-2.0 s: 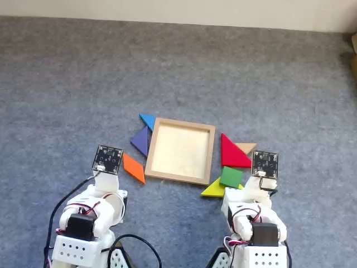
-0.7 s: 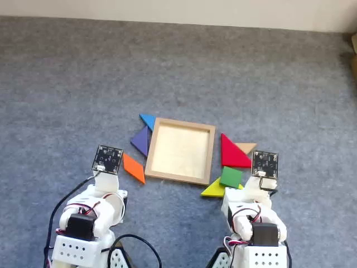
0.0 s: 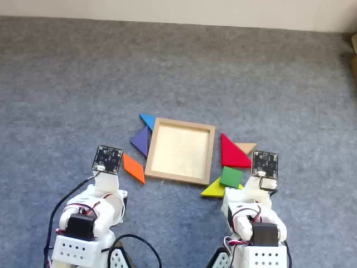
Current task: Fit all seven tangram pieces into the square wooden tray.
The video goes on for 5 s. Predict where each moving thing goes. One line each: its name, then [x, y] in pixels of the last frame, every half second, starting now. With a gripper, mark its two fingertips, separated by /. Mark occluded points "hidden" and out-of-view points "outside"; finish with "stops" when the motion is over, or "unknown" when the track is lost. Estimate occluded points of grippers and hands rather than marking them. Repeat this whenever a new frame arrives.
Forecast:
right gripper: [243, 189]/[250, 190] [246, 184]/[253, 185] [252, 174]/[259, 175] [257, 165]/[265, 164] [261, 155]/[270, 154] [239, 157]/[251, 153] [225, 164]/[241, 157] [222, 165]/[240, 157] [222, 164]/[240, 156] stops

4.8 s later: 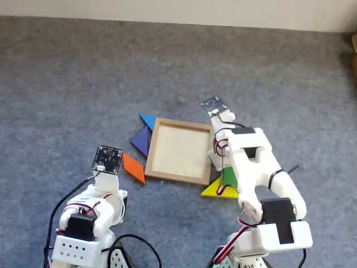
large red triangle: hidden hidden hidden hidden hidden hidden [230, 149] [228, 146] [227, 146] [225, 146] [224, 146]
right gripper: [222, 162]/[241, 154] [222, 161]/[241, 153] [222, 161]/[242, 152] [220, 159]/[239, 150] [218, 158]/[238, 148] [221, 156]/[240, 147] [224, 154]/[242, 145] [226, 152]/[244, 143] [226, 153]/[244, 144] [225, 154]/[245, 144] [222, 151]/[244, 143]

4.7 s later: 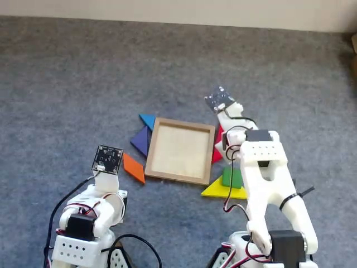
square wooden tray: [181, 151] [181, 151] [181, 151] [181, 151] [181, 151] [177, 150] [174, 150] [164, 150] [140, 151] [133, 151] [130, 151]
small blue triangle: [149, 121] [149, 121] [149, 121] [149, 121] [149, 121] [147, 120] [145, 119] [135, 118] [113, 117] [107, 116] [106, 115]
purple triangle: [142, 141] [142, 141] [142, 141] [142, 141] [142, 141] [139, 140] [136, 140] [127, 140] [103, 137] [96, 136] [94, 136]
orange parallelogram: [133, 167] [133, 167] [133, 167] [133, 167] [133, 167] [130, 168] [127, 169] [120, 170] [93, 164] [85, 161] [82, 161]
large red triangle: [224, 146] [223, 146] [223, 146] [221, 145] [222, 145] [219, 145] [216, 146] [204, 147] [174, 153] [167, 156] [167, 159]
right gripper: [225, 155]/[245, 144] [220, 149]/[243, 143] [215, 142]/[240, 142] [211, 142]/[235, 140] [213, 141]/[237, 138] [212, 142]/[234, 139] [211, 143]/[231, 140] [200, 142]/[217, 139] [171, 152]/[188, 146] [165, 157]/[182, 150] [165, 160]/[183, 153]

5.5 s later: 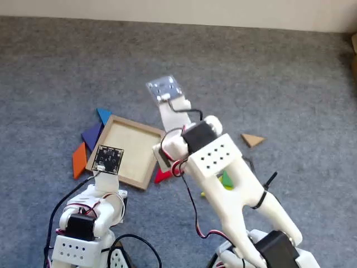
large red triangle: [166, 162] [166, 162] [167, 163] [169, 163] [169, 162] [175, 160] [178, 162] [181, 164] stops
left gripper: [107, 189]/[114, 190] [107, 189]/[114, 190] [107, 189]/[114, 190] [107, 189]/[114, 190] [107, 189]/[114, 190] [107, 189]/[114, 190] [107, 189]/[114, 190] [107, 189]/[114, 190] [97, 183]/[104, 184] [80, 174]/[88, 175] [69, 163]/[78, 165]
right gripper: [165, 164]/[184, 157] [156, 164]/[178, 161] [156, 165]/[178, 162] [158, 165]/[178, 163] [159, 164]/[178, 164] [166, 160]/[185, 160] [168, 161]/[189, 160] [172, 159]/[196, 157] [180, 156]/[205, 155] [188, 153]/[214, 154] [193, 152]/[219, 154]

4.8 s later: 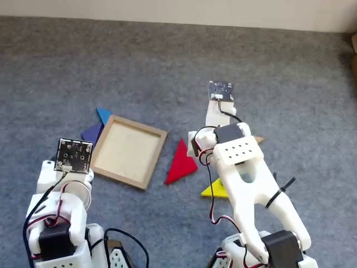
square wooden tray: [128, 151] [128, 151] [128, 151] [128, 151] [141, 153] [166, 161] [172, 162] stops
purple triangle: [92, 136] [92, 136] [92, 136] [93, 133] hidden hidden hidden [100, 131] stops
large red triangle: [181, 164] [181, 164] [181, 164] [181, 164] [183, 164] [207, 167] [213, 168] stops
left gripper: [70, 169]/[79, 170] [67, 156]/[78, 159] [68, 145]/[81, 151] [74, 147]/[89, 155] [89, 144]/[106, 153] [112, 149]/[132, 162] [112, 149]/[134, 158] [86, 156]/[114, 158] [88, 164]/[115, 162] [92, 170]/[118, 169] [92, 181]/[118, 182]
right gripper: [193, 152]/[219, 154] [193, 152]/[219, 154] [193, 152]/[219, 154] [193, 152]/[219, 154] [196, 151]/[222, 153] [214, 147]/[239, 153] [218, 147]/[243, 151] [219, 150]/[244, 153] [219, 148]/[244, 153] stops

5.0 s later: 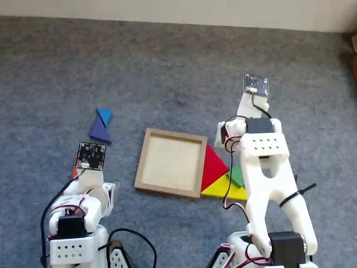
large red triangle: [213, 168] [213, 168] [213, 168] [213, 168] hidden hidden hidden hidden hidden [213, 161] [213, 159]
green square: [238, 176] [238, 176] [245, 178] [252, 180] hidden hidden hidden hidden hidden hidden hidden
large yellow triangle: [228, 188] [228, 188] [228, 188] [228, 188] [228, 188] [228, 188] [228, 188] [229, 187] [228, 183] [227, 180] [226, 180]
right gripper: [219, 146]/[244, 151] [222, 161]/[246, 160] [235, 165]/[255, 165] [248, 169]/[264, 170] [234, 175]/[252, 171] [221, 182]/[239, 173] [207, 189]/[226, 175] [208, 188]/[227, 174] [210, 185]/[229, 171] [210, 182]/[229, 170] [207, 183]/[226, 171]

